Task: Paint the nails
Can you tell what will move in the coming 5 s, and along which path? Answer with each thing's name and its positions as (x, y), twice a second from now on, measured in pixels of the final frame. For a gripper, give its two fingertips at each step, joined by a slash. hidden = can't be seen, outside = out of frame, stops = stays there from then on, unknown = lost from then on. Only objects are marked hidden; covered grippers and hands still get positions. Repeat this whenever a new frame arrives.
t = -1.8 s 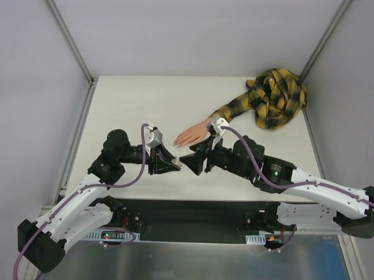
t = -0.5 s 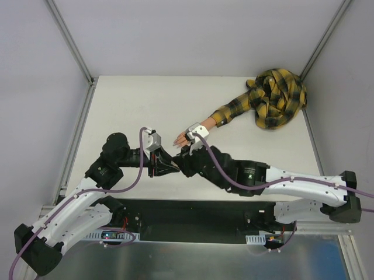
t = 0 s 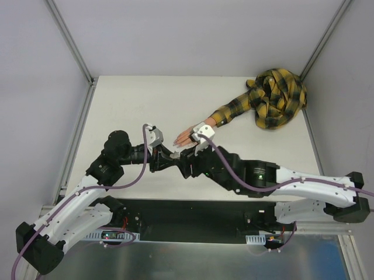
beige nail polish bottle: (175, 155) (177, 170) (179, 174) hidden (175, 161) (177, 168) (176, 168) (174, 160) (177, 165) (179, 170) hidden
robot's left gripper: (178, 158)/(179, 162) (183, 173)/(182, 178) (183, 173)/(182, 178) (178, 163)/(179, 168) (179, 161)/(180, 165) (183, 173)/(181, 178) (182, 170)/(181, 175) (178, 157)/(179, 162) (183, 168)/(182, 173) (184, 170)/(183, 174) (176, 156)/(177, 161)
robot's right gripper: (174, 159)/(186, 150) (176, 171)/(181, 158) (174, 172)/(174, 166) (173, 158)/(175, 157) (177, 155)/(192, 144) (176, 177)/(178, 164) (175, 167)/(176, 165) (174, 156)/(179, 154) (182, 161)/(191, 147) (176, 167)/(178, 163) (173, 153)/(175, 152)

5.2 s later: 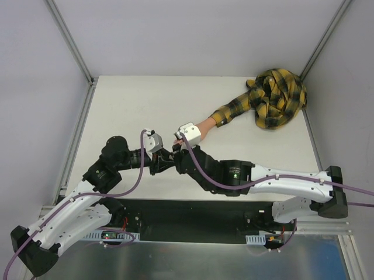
beige nail polish bottle: hidden (179, 166) (181, 171) hidden (172, 154) (179, 169) (180, 172) (182, 169) (202, 161) hidden hidden
robot's left gripper: (177, 156)/(178, 161) (183, 168)/(183, 172) (184, 171)/(183, 175) (174, 154)/(176, 158) (176, 154)/(177, 159) (183, 169)/(183, 174) (184, 171)/(183, 176) (183, 165)/(183, 176) (179, 155)/(182, 176) (164, 138)/(177, 156) (161, 136)/(176, 153)
robot's right gripper: (172, 152)/(177, 150) (184, 157)/(195, 146) (177, 166)/(178, 164) (172, 151)/(175, 150) (177, 156)/(189, 148) (179, 166)/(187, 155) (176, 166)/(177, 164) (179, 163)/(181, 161) (202, 151)/(204, 150) (222, 165)/(224, 165) (221, 167)/(224, 166)

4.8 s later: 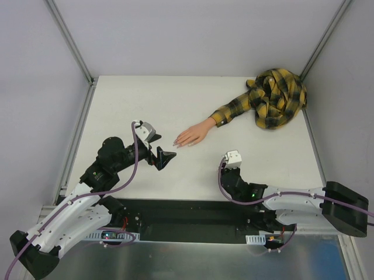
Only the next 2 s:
robot's right gripper: (221, 167)/(223, 166) (214, 165)/(227, 164) (213, 158)/(227, 157) (229, 159)/(245, 158) unknown

